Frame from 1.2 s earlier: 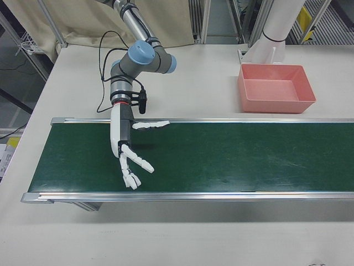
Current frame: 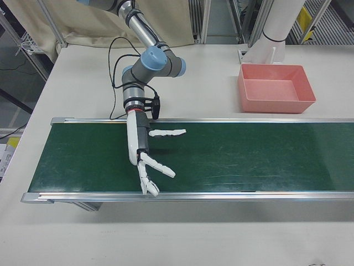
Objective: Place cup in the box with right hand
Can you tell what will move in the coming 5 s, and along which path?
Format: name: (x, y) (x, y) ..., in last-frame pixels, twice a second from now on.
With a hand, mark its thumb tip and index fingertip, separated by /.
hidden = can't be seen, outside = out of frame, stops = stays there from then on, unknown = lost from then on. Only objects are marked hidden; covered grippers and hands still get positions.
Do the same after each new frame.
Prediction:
blue plastic cup: hidden hidden hidden hidden hidden (329, 153) (293, 153) (257, 152) (223, 152) (190, 152) (174, 146)
robot hand: (185, 131)/(174, 176) (186, 131)/(175, 176) (185, 129)/(175, 176) (185, 128)/(174, 176) (184, 131)/(173, 176) (184, 134)/(171, 177) (183, 133)/(170, 177) (183, 131)/(171, 176) (183, 129)/(172, 175) (183, 128)/(173, 174) (180, 131)/(169, 167)

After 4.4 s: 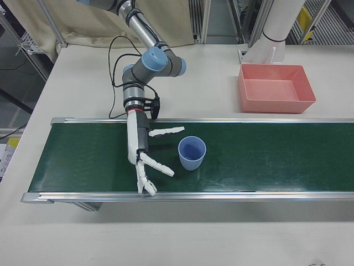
blue plastic cup: (192, 152) (176, 147) (160, 141) (197, 114) (247, 84) (281, 65) (282, 71) (275, 81) (266, 92) (260, 99) (260, 99)
robot hand: (184, 128)/(173, 175) (180, 131)/(170, 168) (177, 134)/(166, 161) (205, 101)/(211, 132) (249, 70)/(263, 96) (282, 53)/(298, 73) (285, 59)/(300, 79) (274, 61)/(288, 86) (261, 62)/(274, 94) (229, 66)/(235, 103) (162, 72)/(153, 114)

